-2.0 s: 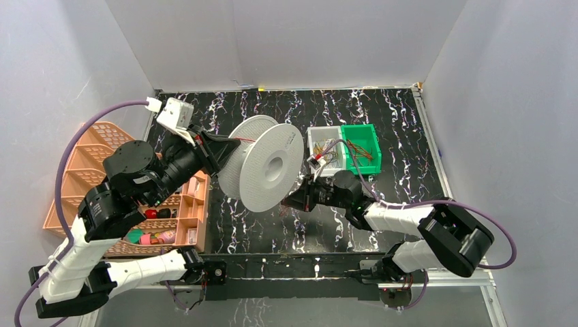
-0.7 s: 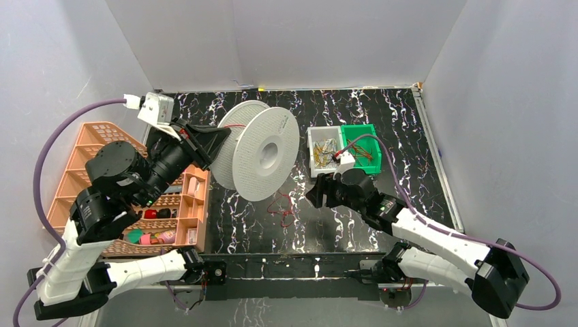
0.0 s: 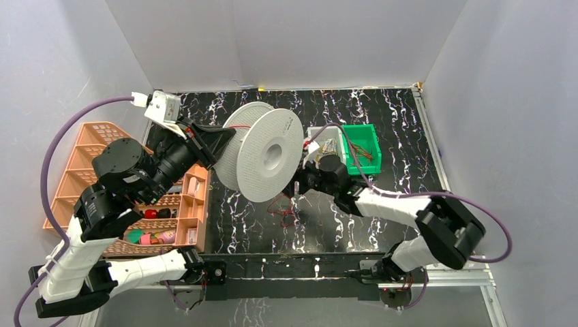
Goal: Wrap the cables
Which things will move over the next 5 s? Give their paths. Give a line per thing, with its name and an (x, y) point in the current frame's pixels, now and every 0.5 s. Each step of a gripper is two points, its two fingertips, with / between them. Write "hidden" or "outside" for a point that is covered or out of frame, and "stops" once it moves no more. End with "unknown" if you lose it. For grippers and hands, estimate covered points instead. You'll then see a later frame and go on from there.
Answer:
white plastic spool: (258, 152) (258, 152) (256, 132) (256, 125) (257, 146) (260, 181) (265, 195) (274, 194) (278, 200) (278, 192) (279, 188)
thin red cable: (279, 200) (279, 200) (276, 197) (282, 206) (288, 212) (301, 188) (308, 189) (303, 203) (301, 206) (291, 208) (295, 201)
robot's left gripper: (233, 127)/(235, 128) (233, 127)/(235, 128) (229, 118)/(231, 118) (241, 107)/(243, 107) (246, 125)/(248, 126) (259, 158)/(260, 159) (263, 175)/(265, 176) (266, 178)/(267, 180) (267, 179)/(268, 180) (264, 171)/(265, 173) (265, 165)/(266, 167)
robot's right gripper: (275, 184)/(287, 176) (265, 178)/(268, 176) (278, 193)/(278, 193) (280, 213)/(280, 213) (281, 184)/(281, 184) (295, 160)/(295, 160) (313, 163)/(313, 163) (309, 180)/(309, 180) (306, 189)/(311, 187) (303, 190)/(313, 187) (303, 196)/(314, 193)

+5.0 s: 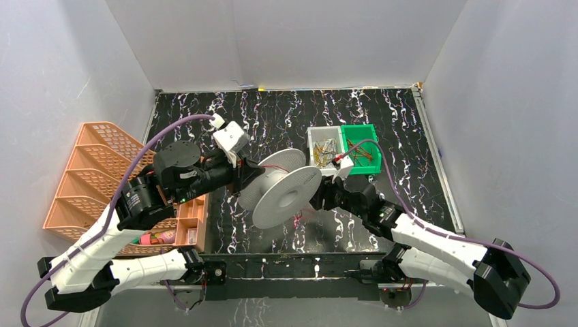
white plastic spool: (279, 188) (283, 186) (283, 186) (283, 186) (284, 187) (285, 188) (280, 185) (263, 176) (254, 172) (260, 169) (266, 166)
thin red cable: (295, 201) (297, 200) (297, 200) (298, 200) (299, 200) (300, 198) (301, 195) (302, 186) (302, 185) stops
robot's left gripper: (264, 167)/(266, 168) (266, 164)/(267, 166) (266, 164)/(267, 165) (268, 165)/(269, 166) (269, 165)/(270, 166) (269, 165)/(270, 167) (260, 162)/(261, 163) (232, 151)/(233, 153) (218, 144)/(220, 146) (206, 136)/(208, 138) (222, 134)/(223, 135)
robot's right gripper: (304, 194)/(314, 191) (295, 210)/(304, 205) (298, 208)/(307, 204) (310, 201)/(323, 195) (304, 212)/(314, 203) (299, 214)/(305, 207) (309, 199)/(309, 199) (329, 199)/(329, 199) (341, 204)/(341, 204) (348, 201)/(349, 202) (336, 192)/(349, 197)

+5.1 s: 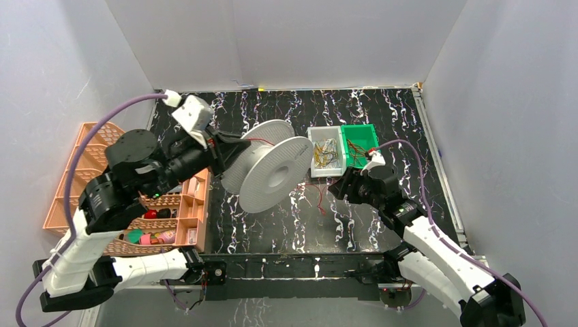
white plastic spool: (266, 166) (272, 169) (273, 168) (276, 161) (280, 156) (277, 147) (275, 136) (275, 136) (274, 137) (279, 141) (284, 142)
thin red cable: (306, 182) (283, 199) (292, 195) (295, 195) (294, 191) (294, 190) (286, 197) (279, 200) (275, 203) (275, 204) (278, 208)
robot's left gripper: (249, 139)/(251, 140) (257, 142)/(258, 143) (256, 139)/(258, 141) (260, 134)/(262, 135) (260, 131)/(262, 131) (251, 121)/(253, 121) (254, 116)/(256, 117) (253, 116)/(255, 116) (253, 117)/(255, 117) (260, 122)/(262, 123) (266, 122)/(267, 123)
robot's right gripper: (330, 187)/(343, 189) (319, 174)/(332, 169) (305, 195)/(309, 184) (294, 198)/(296, 186) (285, 191)/(288, 181) (283, 206)/(284, 202) (280, 227)/(279, 224) (271, 229)/(270, 225) (267, 232)/(265, 224) (270, 229)/(267, 221) (284, 228)/(279, 218)

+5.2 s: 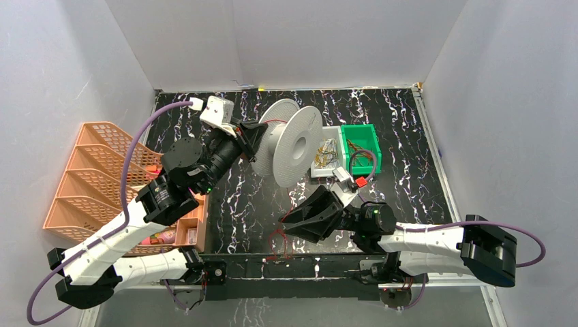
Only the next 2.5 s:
white plastic spool: (286, 143) (284, 143) (272, 150) (260, 168) (258, 185) (258, 201)
thin red cable: (279, 210) (280, 210) (273, 213) (265, 215) (275, 205) (300, 195)
robot's left gripper: (266, 122)/(267, 123) (266, 122)/(268, 123) (250, 126)/(252, 127) (252, 140)/(254, 141) (261, 158)/(262, 159) (264, 174)/(265, 175)
robot's right gripper: (284, 228)/(279, 218) (274, 225)/(274, 225) (263, 211)/(263, 211) (253, 194)/(253, 194) (270, 178)/(270, 178) (302, 179)/(302, 179)

